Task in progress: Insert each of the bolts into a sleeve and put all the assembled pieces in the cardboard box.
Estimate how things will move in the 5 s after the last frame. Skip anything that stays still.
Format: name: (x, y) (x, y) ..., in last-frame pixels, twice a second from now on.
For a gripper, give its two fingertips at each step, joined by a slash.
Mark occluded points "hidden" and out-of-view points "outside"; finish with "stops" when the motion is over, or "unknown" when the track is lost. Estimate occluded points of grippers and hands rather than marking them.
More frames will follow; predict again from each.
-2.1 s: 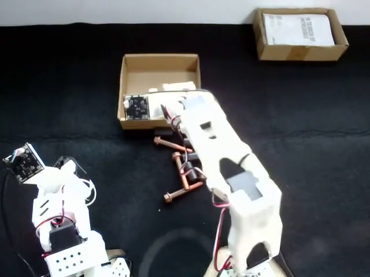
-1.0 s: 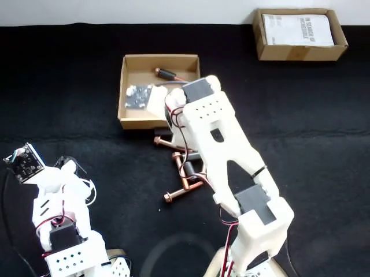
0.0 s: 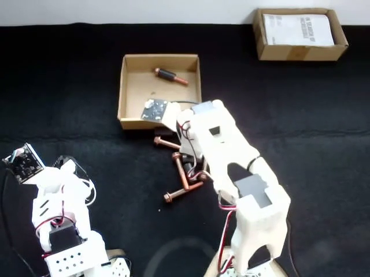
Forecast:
copper bolt: (180, 170) (180, 170) (180, 170) (180, 170) (180, 170) (180, 170) (180, 170) (180, 170) (179, 173) (172, 190) (167, 203)
copper bolt: (183, 192) (183, 192) (183, 192) (183, 192) (183, 192) (183, 192) (183, 192) (183, 192) (184, 193) (186, 200) (187, 205)
black sleeve: hidden hidden hidden hidden (212, 128) (224, 137) (230, 149) (229, 156) (228, 160) stops
black sleeve: (192, 158) (192, 159) (192, 159) (192, 159) (192, 159) (192, 159) (192, 159) (192, 159) (192, 159) (191, 163) (191, 166)
black sleeve: (190, 172) (190, 173) (190, 173) (190, 173) (190, 173) (190, 173) (190, 173) (190, 173) (191, 174) (192, 178) (193, 181)
left gripper: (61, 157)/(67, 158) (61, 157)/(67, 158) (71, 161)/(77, 161) (88, 157)/(95, 159) (106, 147)/(116, 152) (138, 138)/(148, 148) (151, 135)/(162, 147) (152, 134)/(162, 146) (154, 133)/(163, 144) (155, 137)/(164, 140) (159, 135)/(167, 133)
right gripper: (186, 151)/(203, 144) (188, 149)/(201, 143) (188, 128)/(200, 123) (194, 121)/(207, 115) (202, 132)/(218, 123) (216, 142)/(231, 135) (223, 152)/(236, 146) (222, 157)/(236, 152) (221, 162)/(235, 156) stops

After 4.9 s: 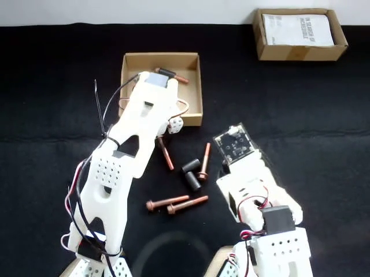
copper bolt: (165, 152) (174, 127) (193, 116) (188, 123) (183, 130) (192, 126) (198, 128) (200, 131) (205, 123) (207, 135) (206, 134)
black sleeve: (228, 163) (233, 151) (234, 154) (222, 156) (209, 158) stops
left gripper: (156, 140)/(165, 138) (169, 114)/(178, 114) (187, 103)/(197, 103) (182, 107)/(193, 109) (176, 112)/(188, 114) (186, 112)/(197, 114) (192, 117)/(204, 119) (194, 120)/(206, 122) (199, 109)/(213, 112) (200, 123)/(214, 128) (199, 122)/(212, 125)
right gripper: (220, 166)/(235, 160) (224, 151)/(240, 149) (225, 151)/(242, 150) (213, 153)/(229, 151) (201, 155)/(216, 152) (201, 155)/(216, 152) (201, 156)/(216, 152) (201, 156)/(216, 152) (201, 156)/(216, 152) stops

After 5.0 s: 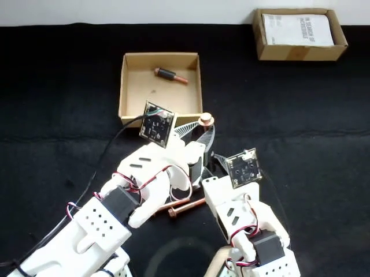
copper bolt: (206, 134) (207, 135) (206, 141) (206, 154) (209, 153) (208, 133) hidden hidden hidden (184, 101) (184, 101)
black sleeve: (209, 160) (209, 160) (209, 160) (208, 160) (208, 153) (207, 133) hidden hidden hidden hidden hidden
left gripper: (199, 122)/(212, 125) (200, 123)/(213, 127) (198, 131)/(211, 134) (195, 148)/(210, 153) (177, 160)/(195, 167) (111, 146)/(130, 152) (69, 143)/(83, 146) (67, 146)/(80, 147) (69, 147)/(82, 147) (73, 152)/(85, 153) (81, 163)/(92, 164)
right gripper: (199, 158)/(214, 154) (199, 158)/(214, 154) (200, 158)/(214, 154) (199, 158)/(214, 154) (199, 149)/(214, 145) (194, 126)/(210, 122) (178, 102)/(191, 96) (173, 102)/(185, 95) (173, 103)/(188, 95) (176, 125)/(193, 117) (178, 170)/(195, 160)

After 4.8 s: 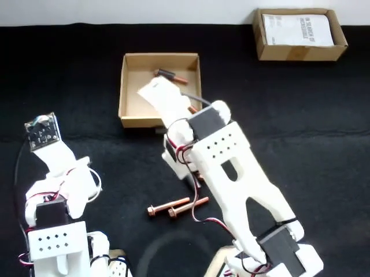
left gripper: (79, 160)/(90, 161) (84, 167)/(94, 168) (88, 174)/(98, 176) (90, 177)/(100, 179) (90, 178)/(100, 180) (91, 176)/(103, 178) (106, 174)/(120, 179) (131, 180)/(145, 190) (147, 193)/(160, 205) (158, 203)/(171, 217) (156, 203)/(166, 218)
right gripper: (177, 167)/(194, 158) (180, 175)/(196, 165) (183, 182)/(199, 171) (185, 183)/(197, 175) (181, 167)/(192, 160) (185, 153)/(197, 147) (204, 150)/(217, 147) (224, 156)/(236, 154) (238, 160)/(251, 160) (250, 163)/(262, 164) (252, 163)/(264, 164)

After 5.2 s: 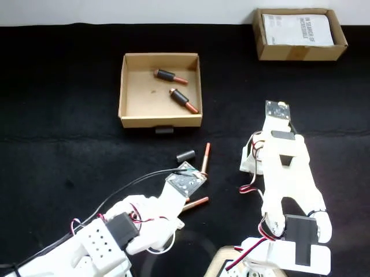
copper bolt: (168, 206) (168, 206) (167, 204) (166, 196) hidden hidden (171, 177) (170, 175) hidden (172, 153) (172, 153)
copper bolt: (188, 207) (188, 207) (188, 207) (188, 207) (188, 207) (188, 207) hidden hidden (186, 178) (187, 175) (187, 174)
left gripper: (155, 203)/(164, 218) (154, 203)/(161, 217) (151, 202)/(158, 215) (147, 194)/(156, 211) (149, 194)/(161, 209) (157, 198)/(168, 214) (172, 202)/(183, 218) (181, 200)/(190, 216) (173, 172)/(183, 186) (167, 150)/(178, 164) (149, 144)/(160, 157)
right gripper: (253, 163)/(265, 164) (253, 163)/(265, 164) (253, 163)/(266, 164) (256, 162)/(269, 163) (258, 160)/(270, 161) (258, 159)/(271, 160) (261, 159)/(273, 161) (264, 159)/(276, 161) (264, 159)/(277, 162) (264, 159)/(277, 162) (259, 152)/(272, 154)

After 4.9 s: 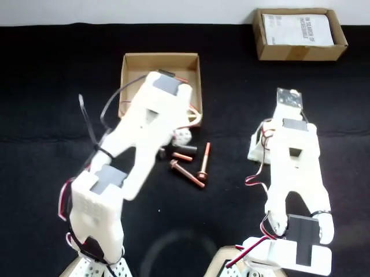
copper bolt: (172, 153) (172, 153) (172, 153) (172, 155) (172, 157) (171, 158) (168, 166) (162, 140) (162, 92) (169, 73) (174, 100)
copper bolt: (187, 174) (187, 174) (187, 174) (187, 174) (187, 175) (185, 176) (175, 195) (171, 225) stops
black sleeve: hidden hidden hidden hidden hidden hidden hidden hidden hidden (224, 130) (213, 145)
left gripper: (151, 144)/(162, 158) (141, 141)/(151, 155) (146, 141)/(156, 152) (148, 143)/(158, 156) (148, 145)/(158, 158) (146, 148)/(156, 160) (155, 154)/(165, 154) (153, 128)/(162, 126) (158, 78)/(167, 79) (165, 58)/(177, 60) (168, 84)/(183, 89)
right gripper: (261, 152)/(273, 154) (251, 151)/(264, 153) (256, 151)/(269, 153) (258, 152)/(270, 154) (258, 153)/(271, 155) (258, 155)/(271, 157) (259, 154)/(271, 156) (259, 154)/(272, 155) (239, 143)/(253, 143) (217, 133)/(231, 130) (204, 147)/(220, 144)

